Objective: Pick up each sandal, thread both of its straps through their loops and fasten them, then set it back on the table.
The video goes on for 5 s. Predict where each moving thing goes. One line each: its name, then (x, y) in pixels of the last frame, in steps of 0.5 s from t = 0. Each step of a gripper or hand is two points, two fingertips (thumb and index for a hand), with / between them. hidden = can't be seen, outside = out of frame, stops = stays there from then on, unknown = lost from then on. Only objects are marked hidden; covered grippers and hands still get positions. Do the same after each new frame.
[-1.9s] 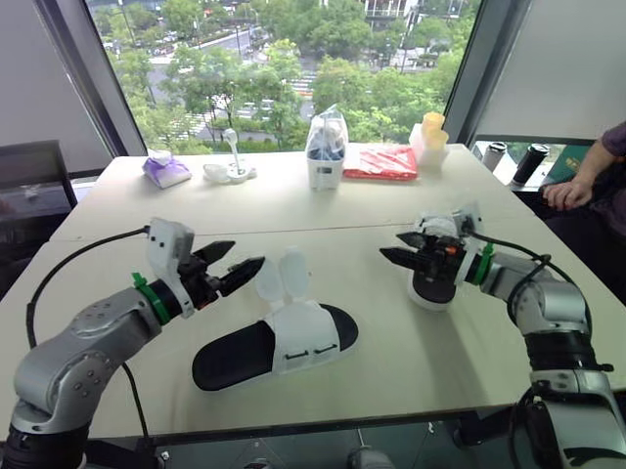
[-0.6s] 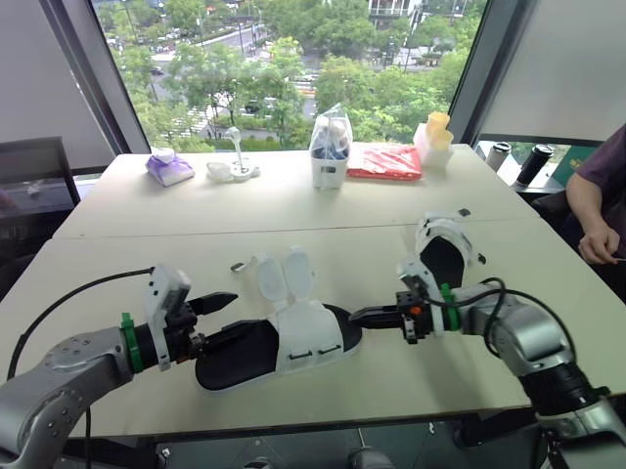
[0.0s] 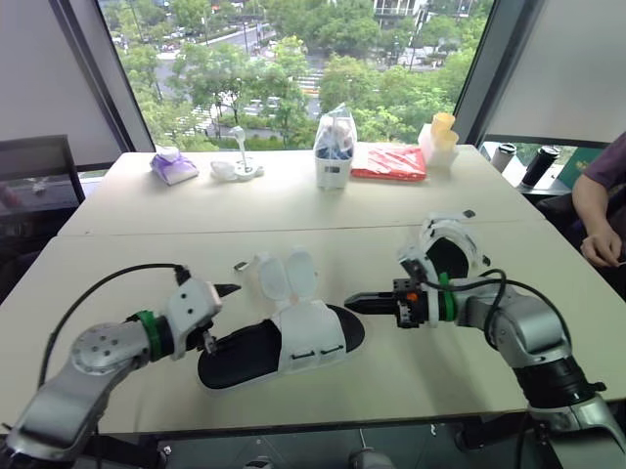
white sandal with black insole: (284, 339) (289, 338) (292, 325) (313, 321) (311, 322) (309, 323) (306, 323) (304, 322) stops
left gripper: (242, 286)/(245, 334) (284, 289)/(291, 325) (303, 292)/(299, 308) (328, 293)/(321, 306) (320, 280)/(316, 308) (247, 236)/(270, 264) (265, 250)/(282, 263) (292, 254)/(299, 257) (290, 235)/(293, 236) (287, 234)/(291, 234) (294, 233)/(286, 244)
right gripper: (344, 302)/(345, 306) (374, 283)/(375, 286) (381, 298)/(382, 301) (384, 307)/(386, 310) (380, 313)/(382, 317) (363, 322)/(364, 326) (355, 326)/(356, 331) (352, 328)/(353, 333) stops

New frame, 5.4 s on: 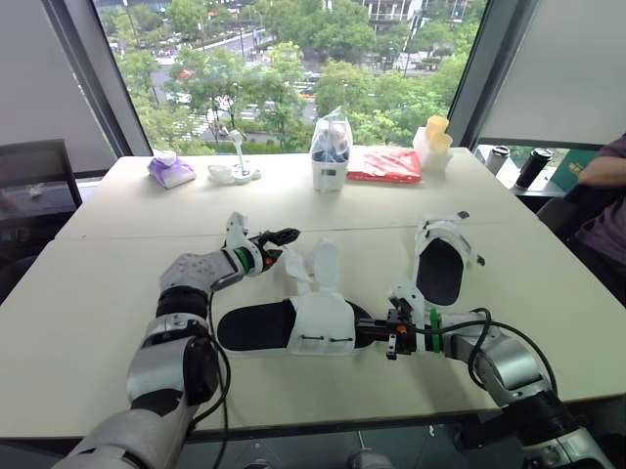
left gripper: (300, 232)/(283, 252) (294, 238)/(298, 241) (312, 269)/(319, 275) (305, 259)/(305, 263) (291, 243)/(291, 260) (266, 224)/(281, 241) (276, 248)/(291, 255) (304, 265)/(311, 268) (303, 259)/(309, 261) (299, 258)/(304, 260) (310, 275)/(315, 277)

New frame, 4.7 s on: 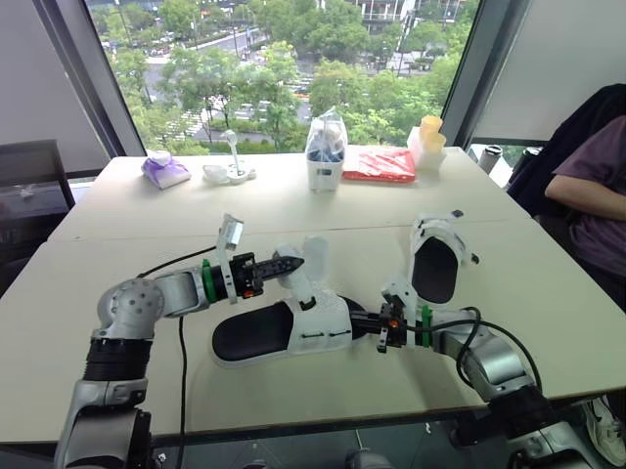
left gripper: (300, 259)/(305, 261) (317, 285)/(321, 287) (311, 286)/(315, 288) (318, 292)/(322, 294) (318, 314)/(322, 317) (295, 306)/(309, 326) (294, 346)/(309, 369) (307, 360)/(316, 371) (315, 366)/(322, 376) (319, 355)/(333, 380) (311, 352)/(316, 356)

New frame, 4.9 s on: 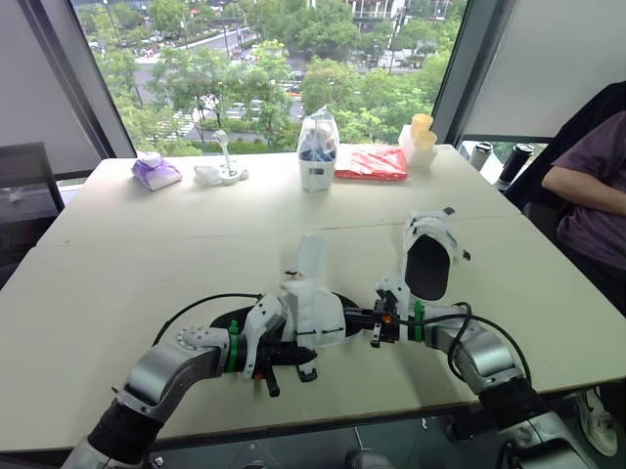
white sandal with black insole: (287, 320) (286, 315) (285, 309) (286, 307) (291, 300) (300, 287) stops
left gripper: (313, 351)/(318, 355) (302, 359)/(307, 362) (291, 366)/(296, 370) (307, 310)/(312, 313) (297, 265)/(302, 267) (300, 249)/(305, 251) (308, 253)/(313, 255) (302, 232)/(309, 234) (314, 241)/(327, 262) (302, 234)/(319, 249) (279, 270)/(285, 278)

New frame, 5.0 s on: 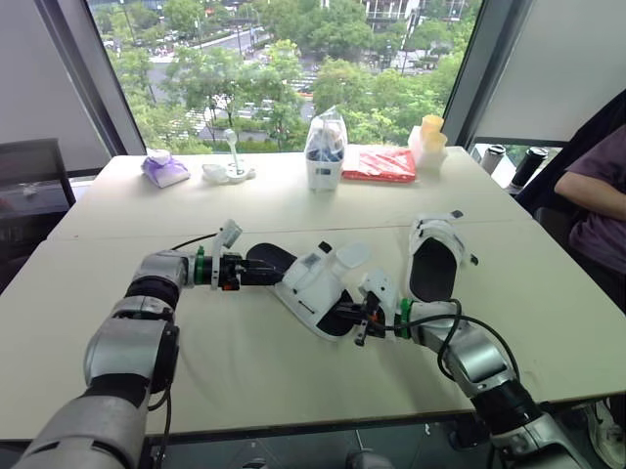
white sandal with black insole: (303, 287) (303, 292) (301, 305) (297, 309) (296, 309) (293, 310) stops
left gripper: (279, 270)/(285, 278) (295, 298)/(303, 311) (302, 306)/(314, 329) (270, 262)/(279, 279) (293, 261)/(298, 272) (314, 243)/(315, 249) (310, 236)/(311, 242) (306, 242)/(308, 247) (302, 267)/(308, 270) (304, 261)/(315, 267) (306, 255)/(322, 265)
right gripper: (330, 307)/(330, 312) (337, 296)/(337, 301) (341, 301)/(341, 306) (340, 304)/(340, 309) (339, 304)/(339, 309) (336, 305)/(336, 310) stops
human hand on the right: outside outside outside outside outside outside outside outside (619, 277)/(615, 283) (606, 253)/(599, 260) (593, 229)/(583, 236)

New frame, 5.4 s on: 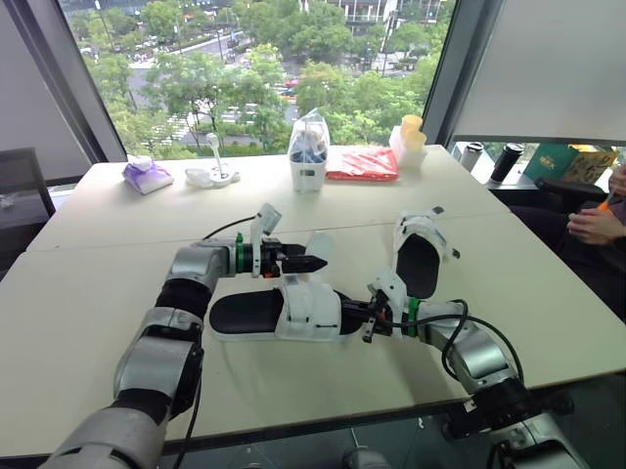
left gripper: (308, 250)/(328, 263) (323, 236)/(337, 244) (341, 213)/(347, 215) (336, 232)/(342, 235) (335, 244)/(338, 248) (338, 249)/(327, 266) (306, 237)/(300, 273) (299, 267)/(310, 298) (312, 278)/(325, 299) (329, 281)/(338, 291) (338, 273)/(345, 276)
human hand on the left: (614, 183)/(612, 191) outside outside (622, 158)/(624, 170) (621, 162)/(624, 174) (621, 163)/(624, 174) (618, 156)/(624, 154) (621, 150)/(622, 135) (621, 149)/(622, 137) (619, 148)/(624, 143) (618, 144)/(624, 142)
human hand on the right: (583, 210)/(570, 217) outside outside outside outside outside outside (610, 258)/(608, 266) stops

